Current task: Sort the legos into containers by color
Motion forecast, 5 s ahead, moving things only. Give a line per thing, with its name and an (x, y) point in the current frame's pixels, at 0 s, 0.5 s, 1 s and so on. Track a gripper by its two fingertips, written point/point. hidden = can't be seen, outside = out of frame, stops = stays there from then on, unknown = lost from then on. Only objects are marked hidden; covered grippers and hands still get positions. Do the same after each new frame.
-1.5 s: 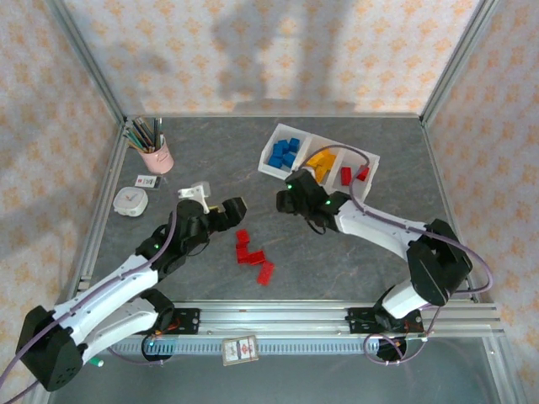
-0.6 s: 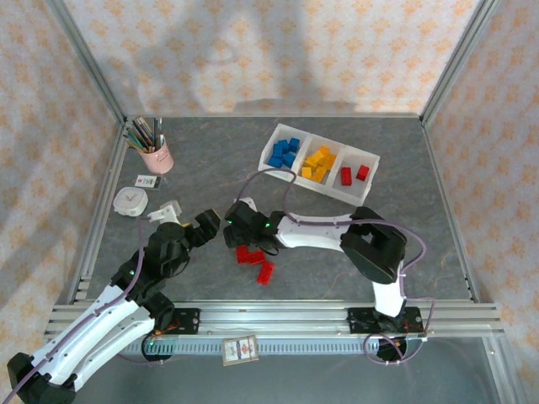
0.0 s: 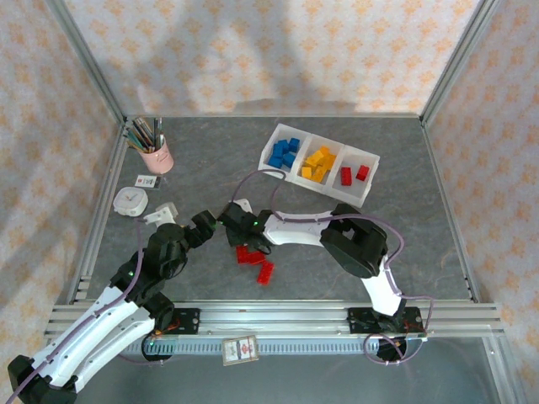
robot's left gripper: (184, 227)/(208, 214) (184, 226)/(208, 214) (194, 217)/(219, 207) (225, 200)/(250, 193) (234, 195)/(259, 190) (231, 193)/(256, 187) (212, 204)/(236, 197) (191, 220)/(214, 209) (182, 229)/(205, 216) stops
robot's right gripper: (234, 235)/(247, 231) (241, 233)/(248, 231) (273, 200)/(281, 200) (343, 167)/(349, 170) (349, 158)/(360, 164) (335, 153)/(350, 158) (289, 190)/(307, 191) (251, 239)/(271, 234) (233, 246)/(252, 241) (234, 247)/(247, 243) (236, 246)/(244, 243)

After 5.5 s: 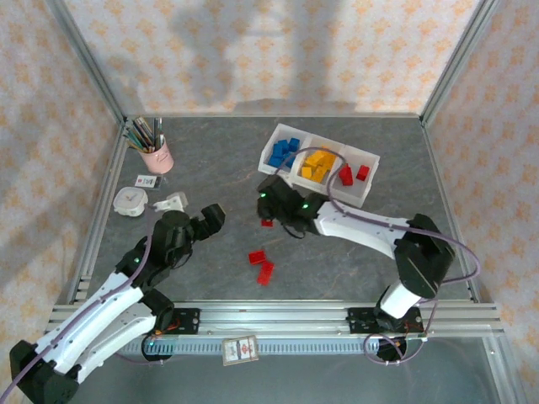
red lego brick: (267, 217) (345, 181) (352, 187) (354, 189) (355, 189) (355, 189) (355, 189) (355, 189) hidden (355, 189) (355, 189)
robot's left gripper: (193, 219)/(218, 208) (221, 206)/(246, 199) (227, 201)/(252, 195) (214, 202)/(238, 195) (191, 220)/(215, 209) (187, 231)/(211, 218) (187, 232)/(211, 219) (193, 230)/(217, 218) (219, 211)/(243, 204) (240, 205)/(263, 201) (239, 203)/(263, 198)
robot's right gripper: (263, 205)/(272, 205) (349, 168)/(356, 172) (353, 155)/(367, 161) (309, 169)/(327, 172) (258, 226)/(279, 221) (246, 257)/(267, 250) (250, 256)/(264, 252) (258, 229)/(270, 227) (323, 172)/(335, 176) (351, 163)/(364, 169) (345, 153)/(363, 161)

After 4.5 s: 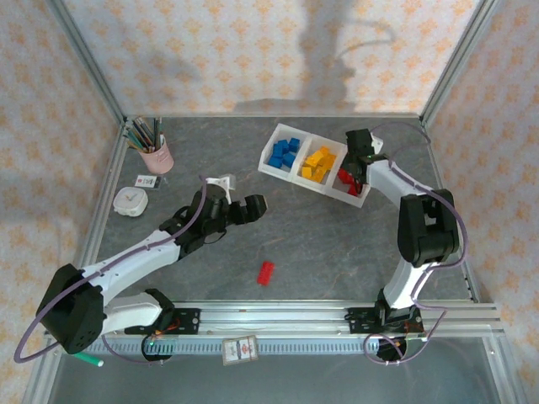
long red lego brick: (265, 273) (265, 273) (265, 273) (265, 273) (265, 273) hidden hidden hidden hidden (346, 173) (346, 173)
robot's left gripper: (239, 206)/(263, 201) (239, 203)/(263, 199) (221, 209)/(245, 203) (201, 228)/(225, 218) (196, 232)/(219, 221) (195, 234)/(218, 223) (195, 235)/(219, 224) (207, 220)/(232, 211) (223, 205)/(248, 198) (209, 196)/(234, 187) (140, 205)/(169, 191)
robot's right gripper: (351, 163)/(364, 169) (345, 153)/(364, 161) (294, 188)/(316, 190) (258, 245)/(283, 244) (257, 266)/(279, 266) (262, 270)/(274, 269) (262, 264)/(270, 264) (296, 202)/(304, 204) (350, 162)/(358, 165) (348, 149)/(375, 160) (377, 194)/(404, 207)

